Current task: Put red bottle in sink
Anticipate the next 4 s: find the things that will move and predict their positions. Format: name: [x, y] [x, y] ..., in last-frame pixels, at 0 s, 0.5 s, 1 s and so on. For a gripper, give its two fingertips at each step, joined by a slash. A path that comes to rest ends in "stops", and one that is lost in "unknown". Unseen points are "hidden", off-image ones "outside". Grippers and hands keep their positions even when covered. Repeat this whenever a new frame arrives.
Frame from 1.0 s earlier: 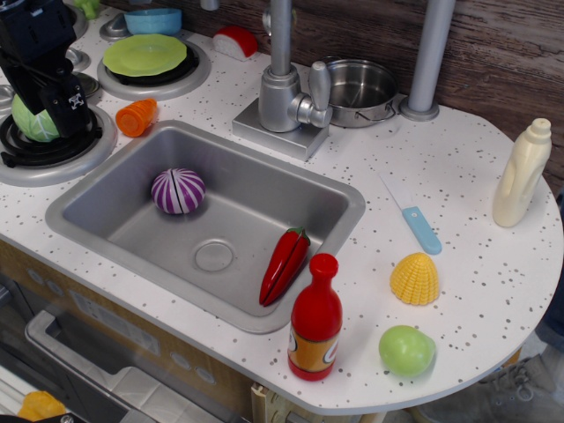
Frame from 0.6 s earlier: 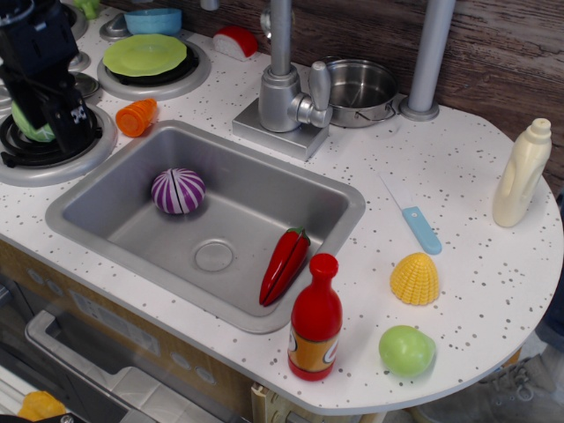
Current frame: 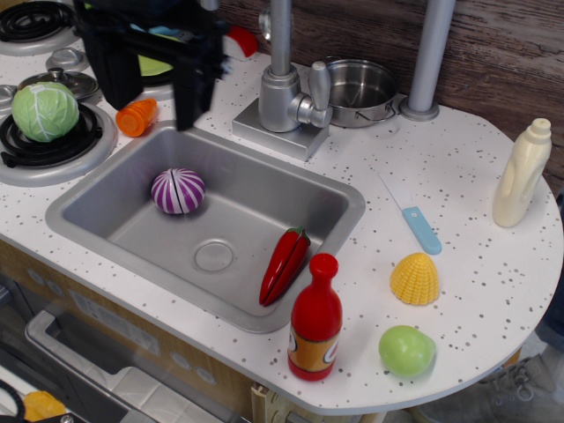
red bottle with orange label: [316, 324] [316, 324] [316, 324] [316, 324] [310, 323] [281, 293] [224, 221] [217, 235] [223, 252]
black robot gripper: [124, 105]/[188, 129] [204, 203]/[288, 221] [275, 259]/[360, 278] [293, 277]/[372, 295] [293, 285]/[354, 301] [265, 261]/[298, 272] [210, 182]/[235, 195] [201, 199]/[221, 210] [204, 219]/[221, 228]

